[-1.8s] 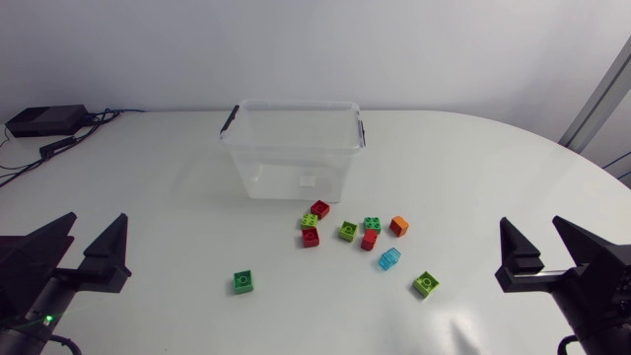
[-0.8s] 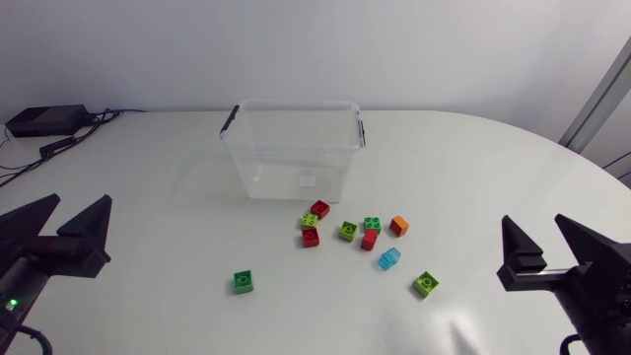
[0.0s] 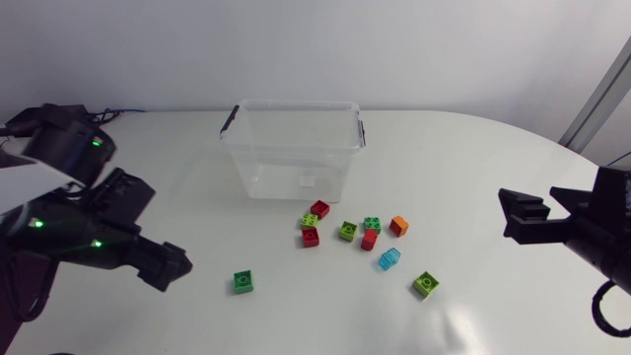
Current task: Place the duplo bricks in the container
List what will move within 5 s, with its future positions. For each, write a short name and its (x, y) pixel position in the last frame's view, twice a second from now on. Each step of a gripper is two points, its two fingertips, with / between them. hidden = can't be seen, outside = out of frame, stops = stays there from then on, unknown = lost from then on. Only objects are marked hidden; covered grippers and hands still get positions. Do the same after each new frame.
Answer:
red duplo brick: hidden hidden hidden hidden (202, 329) (227, 185) (243, 149) (260, 130) (278, 153) (288, 166) (287, 165)
lime green duplo brick: (425, 284) (425, 284) (425, 284) (425, 284) (425, 284) (425, 283) (424, 272) (415, 244) (383, 170) (366, 130) hidden
robot's left gripper: (153, 257)/(191, 277) (186, 333)/outside outside outside (195, 327)/(208, 337) (218, 179)/(232, 184) (233, 123)/(247, 126) (249, 136)/(264, 139) (212, 77)/(240, 80) (213, 189)/(237, 204) (238, 267)/(250, 292)
robot's right gripper: (495, 193)/(550, 193) (472, 208)/(524, 208) (462, 203)/(510, 206) (457, 204)/(504, 207) (427, 242)/(468, 228) (410, 284)/(440, 267) (416, 298)/(433, 286) (415, 258)/(427, 249) (382, 173)/(395, 166) (348, 136)/(361, 130) (325, 131)/(342, 123)

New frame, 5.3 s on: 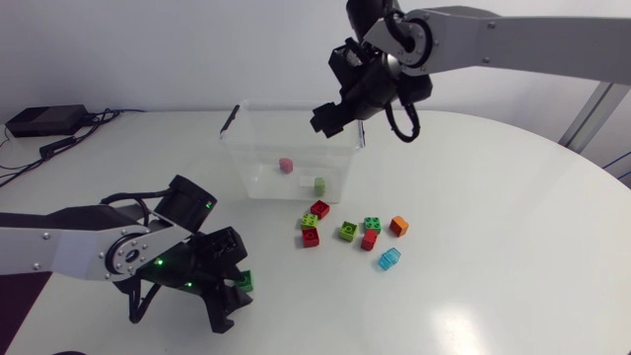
green duplo brick: (243, 282) (245, 282) (246, 282) (246, 282) (247, 284) (249, 220) (255, 183) (261, 146) (291, 174) (309, 173) (313, 173)
translucent blue duplo brick: (389, 258) (389, 258) (389, 258) (389, 258) (389, 258) (390, 257) (394, 243) (397, 228) (384, 177) hidden hidden
robot's left gripper: (240, 286)/(248, 311) (250, 284)/(253, 294) (238, 270)/(244, 300) (237, 273)/(238, 309) (244, 288)/(244, 302) (246, 233)/(248, 247) (253, 132)/(261, 142) (259, 120)/(269, 127) (251, 94)/(280, 110) (267, 170)/(289, 198) (290, 208)/(306, 239)
robot's right gripper: (323, 130)/(351, 117) (372, 211)/(405, 189) (375, 235)/(407, 210) (377, 244)/(409, 219) (378, 259)/(408, 234) (379, 269)/(408, 247) (378, 273)/(401, 256) (394, 251)/(405, 242) (382, 182)/(395, 174) (350, 137)/(362, 131) (330, 129)/(346, 121)

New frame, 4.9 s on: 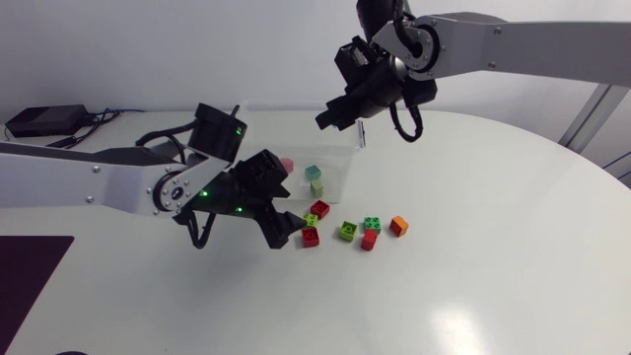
dark red duplo brick: (310, 237) (310, 237) (310, 237) (310, 237) (312, 238) (305, 210) (282, 137) (277, 113) (285, 150) (295, 176) (299, 177)
orange duplo brick: (398, 226) (398, 226) (398, 226) (398, 226) (398, 226) (399, 226) (401, 227) (397, 201) (377, 149) (350, 125) (336, 141)
robot's left gripper: (288, 202)/(305, 233) (295, 226)/(308, 258) (294, 241)/(303, 270) (302, 240)/(308, 265) (313, 244)/(316, 255) (304, 230)/(307, 242) (271, 156)/(277, 167) (278, 118)/(286, 125) (263, 116)/(285, 129) (236, 77)/(271, 95) (263, 157)/(292, 183)
robot's right gripper: (334, 123)/(346, 117) (326, 129)/(357, 113) (370, 179)/(406, 159) (397, 227)/(430, 207) (402, 238)/(434, 222) (392, 230)/(421, 216) (391, 228)/(408, 220) (402, 207)/(410, 203) (376, 143)/(386, 140) (342, 119)/(351, 115) (324, 132)/(347, 123)

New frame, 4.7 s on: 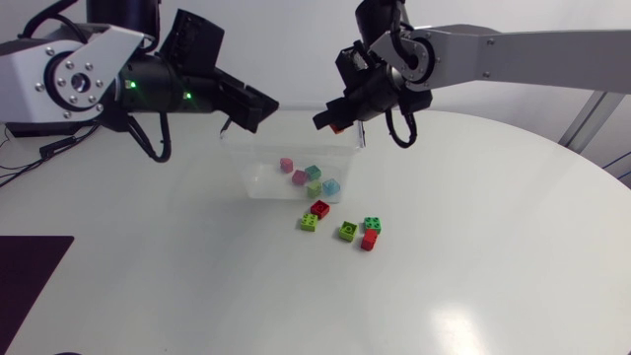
orange duplo brick: (338, 124) (335, 152) (333, 169) stops
lime green duplo brick: (309, 222) (309, 222) (309, 222) (309, 222) (309, 222) (309, 222) (308, 221) (306, 217) (296, 188) (280, 133) (274, 119)
robot's left gripper: (246, 96)/(281, 117) (271, 178)/(298, 205) (286, 238)/(312, 261) (294, 220)/(323, 237) (297, 220)/(324, 234) (294, 223)/(317, 233) (299, 223)/(317, 230) (302, 227)/(313, 231) (297, 192)/(310, 196) (269, 137)/(282, 139) (269, 116)/(282, 118)
robot's right gripper: (333, 123)/(344, 119) (324, 123)/(353, 112) (362, 146)/(399, 131) (377, 198)/(412, 182) (377, 219)/(410, 202) (379, 231)/(410, 213) (382, 234)/(414, 215) (370, 258)/(397, 236) (357, 251)/(381, 229) (353, 248)/(372, 229) (365, 248)/(374, 239)

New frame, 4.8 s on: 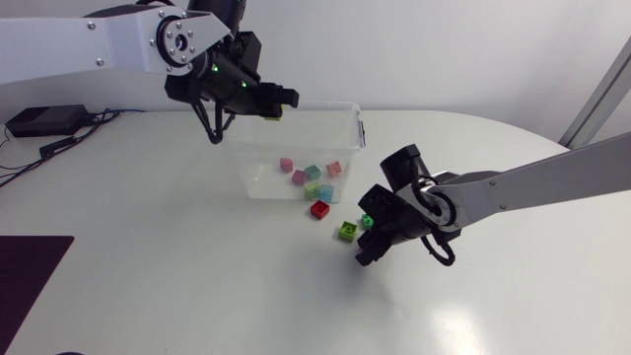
lime green duplo brick: (273, 111) (275, 131) (277, 150) (279, 170) (279, 170) (279, 170) (279, 170) (279, 170) hidden hidden hidden
red duplo brick: hidden hidden hidden (354, 127) (340, 167) (331, 186) (332, 186) (332, 186) (332, 186) (332, 186) hidden
green duplo brick: (370, 222) (370, 222) (370, 222) (370, 222) (370, 222) (370, 222) (370, 222) (370, 222) (370, 222) (393, 214) (419, 198)
robot's left gripper: (267, 118)/(280, 120) (268, 120)/(286, 122) (253, 106)/(291, 110) (235, 114)/(278, 121) (230, 164)/(269, 179) (242, 190)/(279, 211) (253, 211)/(286, 237) (261, 225)/(292, 253) (278, 225)/(308, 250) (297, 227)/(328, 249) (309, 227)/(341, 247)
robot's right gripper: (360, 247)/(372, 235) (374, 233)/(383, 224) (361, 154)/(373, 146) (345, 126)/(357, 120) (322, 136)/(343, 126) (351, 146)/(384, 131) (363, 204)/(395, 190) (358, 216)/(388, 206) (358, 221)/(381, 215) (383, 220)/(395, 218) (412, 199)/(425, 198)

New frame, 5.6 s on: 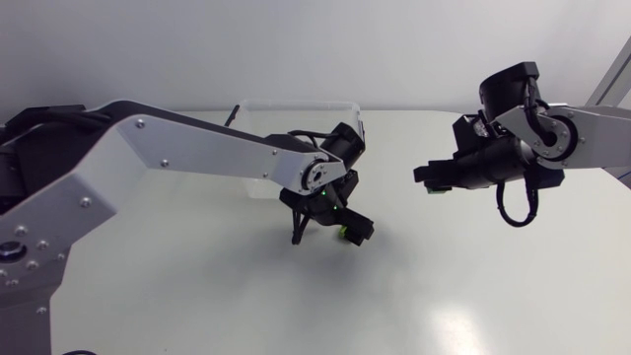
red duplo brick: hidden hidden hidden hidden (332, 186) (332, 186) (323, 182) (313, 178) stops
green duplo brick: (437, 184) (448, 168) (459, 152) (461, 135) (429, 112) (367, 117) (351, 141) (335, 165) hidden (328, 177) hidden
lime green duplo brick: (347, 231) (347, 231) (347, 231) (347, 231) hidden hidden hidden (261, 167) (258, 187) stops
robot's left gripper: (324, 226)/(356, 245) (330, 227)/(360, 244) (338, 231)/(357, 241) (341, 236)/(352, 242) (314, 185)/(328, 190) (253, 115)/(269, 117) (243, 101)/(257, 102) (242, 112)/(260, 114) (232, 106)/(266, 109) (214, 102)/(252, 105) (210, 110)/(250, 113)
robot's right gripper: (426, 185)/(441, 185) (440, 178)/(454, 178) (451, 147)/(467, 147) (453, 138)/(469, 138) (416, 112)/(432, 111) (356, 117)/(370, 115) (325, 128)/(341, 124) (326, 128)/(356, 119) (324, 170)/(358, 156) (319, 209)/(350, 194) (316, 228)/(344, 213)

